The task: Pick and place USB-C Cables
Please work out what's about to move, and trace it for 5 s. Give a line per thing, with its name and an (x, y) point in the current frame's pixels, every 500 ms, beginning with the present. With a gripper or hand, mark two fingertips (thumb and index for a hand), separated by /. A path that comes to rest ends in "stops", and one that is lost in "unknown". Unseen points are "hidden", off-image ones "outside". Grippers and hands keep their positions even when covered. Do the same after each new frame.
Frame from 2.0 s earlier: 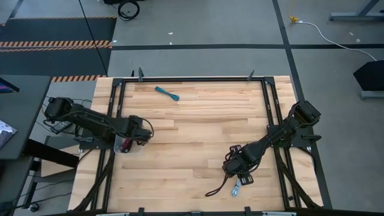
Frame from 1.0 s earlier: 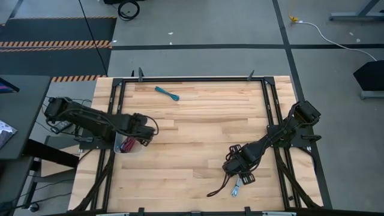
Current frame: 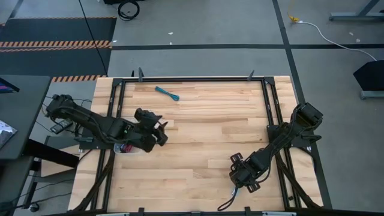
light blue cable: (236, 187) (217, 176) (190, 154) (178, 150) (172, 147) (171, 146) (171, 145) (161, 141) (150, 136) hidden hidden
human hand: outside outside outside (274, 33)/(276, 39) (266, 38)/(268, 44) outside outside outside outside outside outside
robot's left gripper: (162, 116)/(168, 121) (164, 122)/(169, 128) (161, 132)/(165, 139) (165, 135)/(169, 143) (169, 140)/(172, 148) (176, 137)/(179, 144) (178, 138)/(178, 140) (172, 134)/(173, 136) (143, 128)/(144, 129) (131, 129)/(133, 131) (132, 131)/(137, 135)
robot's right gripper: (242, 181)/(238, 173) (228, 173)/(228, 172) (196, 148)/(195, 148) (179, 144)/(179, 143) (176, 137)/(176, 136) (176, 138)/(176, 137) (177, 137)/(177, 136) (181, 138)/(179, 129) (199, 143)/(198, 132) (202, 148)/(201, 138) (200, 149)/(199, 139)

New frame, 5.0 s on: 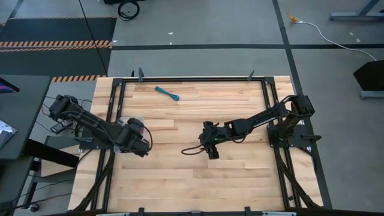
robot's left gripper: (132, 131)/(137, 135) (146, 120)/(152, 123) (160, 118)/(165, 122) (162, 122)/(166, 126) (162, 127)/(165, 131) (161, 130)/(165, 135) (161, 127)/(165, 131) (162, 112)/(165, 116) (168, 92)/(170, 95) (160, 85)/(162, 92) (168, 89)/(168, 95)
robot's right gripper: (200, 149)/(199, 139) (193, 143)/(193, 133) (188, 129)/(190, 120) (178, 111)/(180, 102) (168, 106)/(171, 98) (170, 103)/(172, 95) (174, 103)/(175, 95) (181, 101)/(182, 93) (200, 116)/(198, 109) (205, 129)/(200, 124) (209, 142)/(201, 138)

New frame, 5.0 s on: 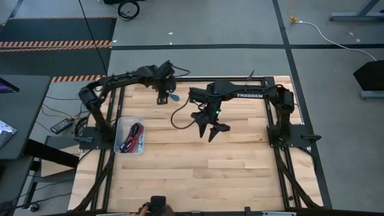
teal cable: (167, 94) (167, 94) (166, 93) (163, 93) (160, 96) (159, 111) (158, 126) (153, 140) (137, 142) (136, 141) (133, 140)
human hand: (148, 214)/(147, 206) (150, 213)/(152, 200) (151, 213)/(152, 200) (151, 213)/(150, 203) (152, 214)/(149, 206) outside outside outside outside outside outside
robot's left gripper: (168, 89)/(168, 95) (167, 89)/(167, 96) (170, 91)/(169, 98) (169, 95)/(168, 100) (162, 93)/(161, 94) (158, 99)/(158, 99) (161, 114)/(162, 114) (156, 136)/(157, 136) (139, 131)/(139, 132) (133, 133)/(134, 134) (127, 130)/(132, 131)
robot's right gripper: (209, 142)/(201, 138) (214, 154)/(205, 150) (209, 156)/(201, 152) (209, 156)/(200, 152) (209, 156)/(201, 152) (214, 150)/(207, 146) (211, 135)/(205, 130) (209, 130)/(205, 124) (213, 134)/(208, 128) stops

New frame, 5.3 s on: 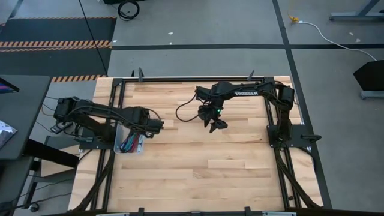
light blue cable: (140, 142) (140, 142) (140, 142) (140, 142) (140, 142) (140, 142) (140, 142) (141, 144) (141, 147) (146, 141) (159, 133)
clear plastic container: (130, 135) (130, 135) (130, 135) (130, 135) (130, 135) (130, 135) (130, 135) (130, 137) (131, 139) (142, 132) (162, 123)
red cable: (136, 140) (136, 140) (136, 140) (136, 140) (136, 140) (136, 140) (136, 140) (136, 142) (137, 144) (144, 136) (161, 126)
robot's left gripper: (134, 126)/(140, 129) (176, 111)/(180, 117) (193, 110)/(194, 118) (175, 104)/(178, 111) (145, 118)/(148, 124) (140, 122)/(144, 128) (138, 125)/(142, 129) (141, 129)/(147, 132) (143, 131)/(149, 133) (150, 137)/(153, 139) (174, 131)/(174, 132)
robot's right gripper: (210, 133)/(205, 128) (196, 112)/(195, 104) (206, 116)/(205, 107) (214, 128)/(213, 120) (204, 130)/(204, 121) (205, 133)/(206, 124) (207, 134)/(207, 125) (207, 130)/(207, 120) (208, 126)/(208, 116) (208, 124)/(208, 114) (219, 114)/(221, 105)

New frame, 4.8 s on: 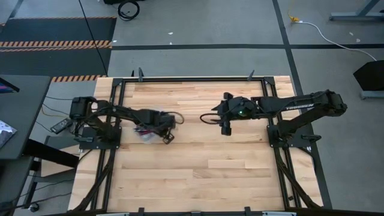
light blue cable: (151, 137) (172, 134) (185, 137) stops
clear plastic container: (151, 126) (177, 125) (192, 129) stops
red cable: (150, 130) (166, 125) hidden hidden hidden hidden hidden (194, 132) stops
robot's left gripper: (164, 132)/(164, 133) (190, 134)/(190, 134) (197, 147)/(197, 147) (200, 140)/(200, 140) (201, 142)/(201, 142) (201, 142)/(201, 143) (203, 137)/(203, 139) (217, 130)/(217, 132) (184, 115)/(184, 116) (157, 116)/(157, 118) (157, 120)/(157, 120)
robot's right gripper: (210, 121)/(211, 111) (227, 114)/(230, 105) (231, 120)/(234, 111) (230, 121)/(233, 112) (230, 121)/(233, 112) (230, 121)/(233, 112) (229, 121)/(231, 112) (240, 119)/(241, 109) (241, 121)/(242, 111) (241, 121)/(241, 115) (236, 123)/(236, 123)

